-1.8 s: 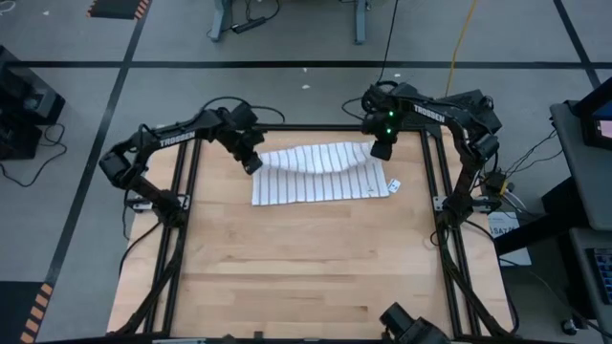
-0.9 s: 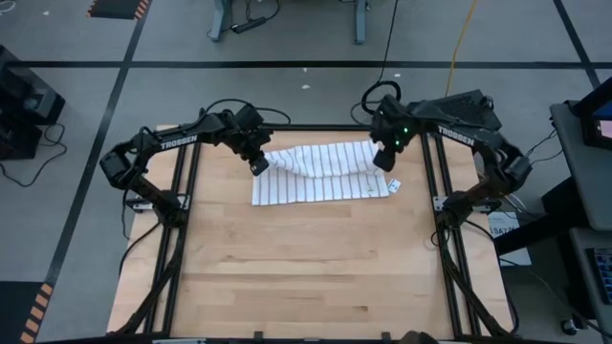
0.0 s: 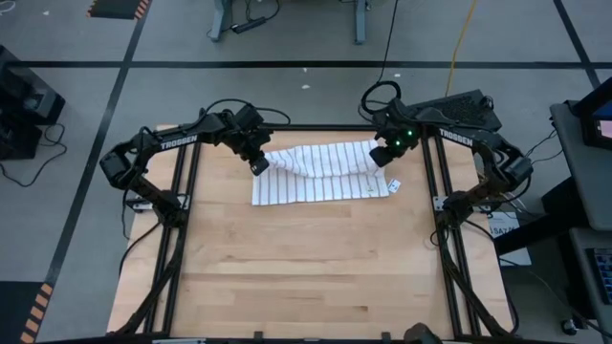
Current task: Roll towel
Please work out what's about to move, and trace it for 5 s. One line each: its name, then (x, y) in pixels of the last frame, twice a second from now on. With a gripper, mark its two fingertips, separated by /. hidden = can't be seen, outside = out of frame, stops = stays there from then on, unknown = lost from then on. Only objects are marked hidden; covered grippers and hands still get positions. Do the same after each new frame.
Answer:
white striped towel: (318, 173) (318, 173) (319, 174) (322, 176) (316, 175) (311, 174) (306, 173) stops
robot's left gripper: (266, 163)/(266, 163) (266, 163)/(266, 163) (265, 161)/(265, 161) (258, 146)/(259, 146) (254, 133)/(254, 133) (254, 133)/(255, 133) (255, 133)/(255, 133) (255, 133)/(255, 133) (254, 133)/(254, 133) (252, 129)/(252, 129) (245, 141)/(245, 141)
robot's right gripper: (378, 162)/(382, 160) (374, 168)/(381, 165) (370, 154)/(371, 154) (381, 161)/(381, 159) (383, 169)/(384, 165) (366, 187)/(365, 176) (361, 195)/(361, 186) (358, 194)/(357, 184) (357, 189)/(357, 188) (366, 171)/(366, 171) (374, 160)/(374, 160)

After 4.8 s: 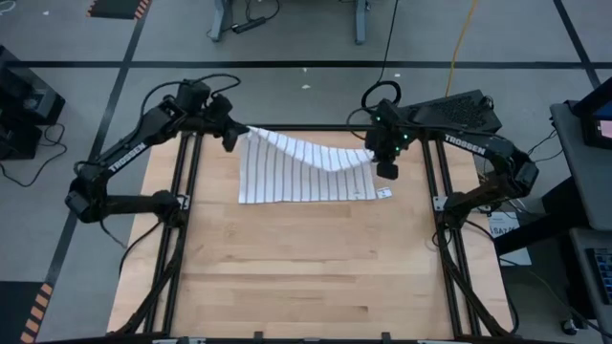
robot's left gripper: (248, 129)/(248, 129) (244, 144)/(244, 144) (248, 125)/(248, 125) (247, 116)/(247, 117) (244, 133)/(244, 133) (246, 140)/(247, 140) (247, 137)/(248, 137) (250, 110)/(250, 110) (245, 116)/(245, 116) (243, 126)/(243, 126) (242, 132)/(242, 132)
robot's right gripper: (373, 161)/(373, 161) (376, 160)/(376, 160) (373, 137)/(373, 137) (374, 146)/(374, 146) (371, 168)/(371, 168) (368, 192)/(369, 192) (366, 192)/(366, 191) (372, 155)/(372, 155) (368, 156)/(368, 155) (366, 179)/(366, 179) (364, 185)/(364, 185)

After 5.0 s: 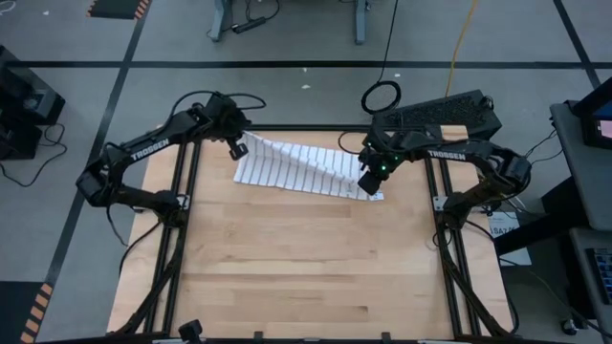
robot's left gripper: (242, 132)/(242, 132) (245, 139)/(245, 139) (245, 139)/(245, 139) (246, 142)/(246, 142) (245, 142)/(246, 143) (245, 142)/(246, 144) (247, 150)/(248, 152) (236, 160)/(239, 167) (243, 156)/(247, 159) (244, 170)/(245, 170) (247, 158)/(248, 158)
robot's right gripper: (364, 185)/(364, 185) (367, 189)/(367, 189) (365, 196)/(366, 194) (365, 198)/(368, 195) (358, 170)/(360, 167) (358, 162)/(359, 161) (357, 173)/(358, 172) stops

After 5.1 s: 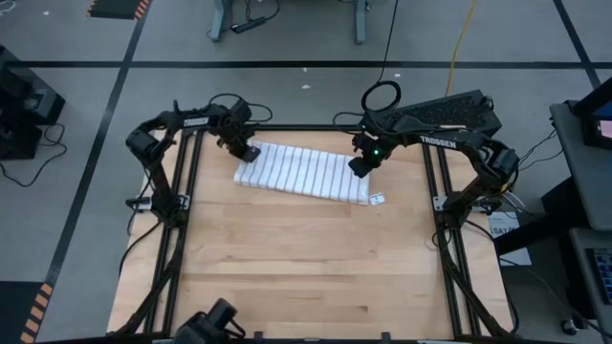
robot's left gripper: (247, 162)/(247, 162) (251, 142)/(251, 142) (250, 154)/(251, 154) (256, 155)/(256, 155) (256, 182)/(256, 182) (249, 181)/(249, 182) (241, 199)/(242, 199) (259, 190)/(259, 190) (268, 189)/(268, 189) (276, 181)/(276, 181) (286, 184)/(287, 184)
robot's right gripper: (355, 174)/(355, 174) (354, 169)/(355, 168) (356, 171)/(356, 171) (356, 172)/(357, 171) (349, 176)/(349, 176) (349, 176)/(349, 175) (347, 179)/(348, 179) (345, 178)/(346, 177) (335, 170)/(336, 170) (345, 149)/(346, 149) (356, 161)/(356, 161)

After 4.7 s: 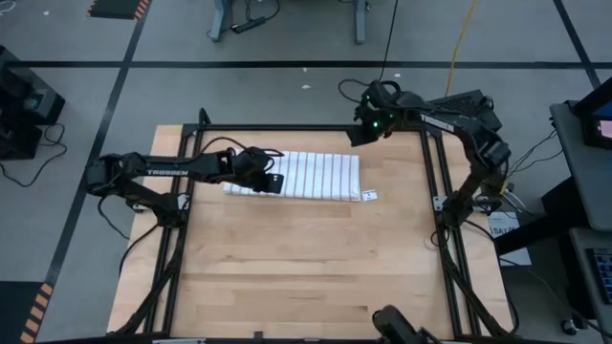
white striped towel: (294, 175) (294, 175) (294, 177) (298, 188) (297, 192) (297, 192) (297, 193) (297, 194) (298, 200) (301, 211) (304, 219)
robot's left gripper: (279, 186)/(279, 186) (286, 181)/(286, 182) (276, 186)/(276, 186) (257, 195)/(258, 195) (260, 202)/(261, 202) (259, 200)/(260, 201) (260, 207)/(261, 207) (264, 209)/(264, 209) (258, 213)/(258, 213) (240, 205)/(240, 205) (251, 196)/(251, 196)
robot's right gripper: (351, 146)/(351, 146) (356, 160)/(356, 159) (358, 169)/(358, 169) (363, 196)/(364, 196) (359, 199)/(360, 198) (348, 196)/(349, 195) (346, 213)/(347, 212) (346, 217)/(347, 216) (345, 222)/(345, 222) (334, 248)/(335, 248) (334, 263)/(335, 263)

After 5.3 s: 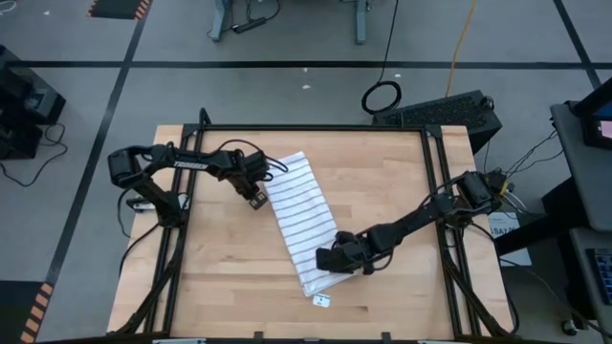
white striped towel: (307, 224) (308, 224) (310, 222) (317, 219) (321, 217) (321, 217) (319, 217) (314, 217) (311, 217) (309, 220) (308, 222)
robot's left gripper: (255, 194)/(255, 195) (262, 189)/(263, 189) (270, 183)/(270, 183) (293, 171)/(293, 172) (289, 176)/(289, 177) (297, 190)/(297, 190) (303, 196)/(303, 197) (291, 197)/(291, 197) (287, 190)/(287, 190) (278, 172)/(278, 172) (277, 174)/(277, 174)
robot's right gripper: (330, 270)/(331, 270) (322, 276)/(323, 276) (337, 251)/(338, 251) (328, 265)/(329, 265) (347, 246)/(348, 246) (353, 203)/(354, 202) (362, 199)/(363, 198) (369, 196)/(369, 195) (344, 198)/(345, 197) (328, 236)/(329, 235) (322, 261)/(322, 260)

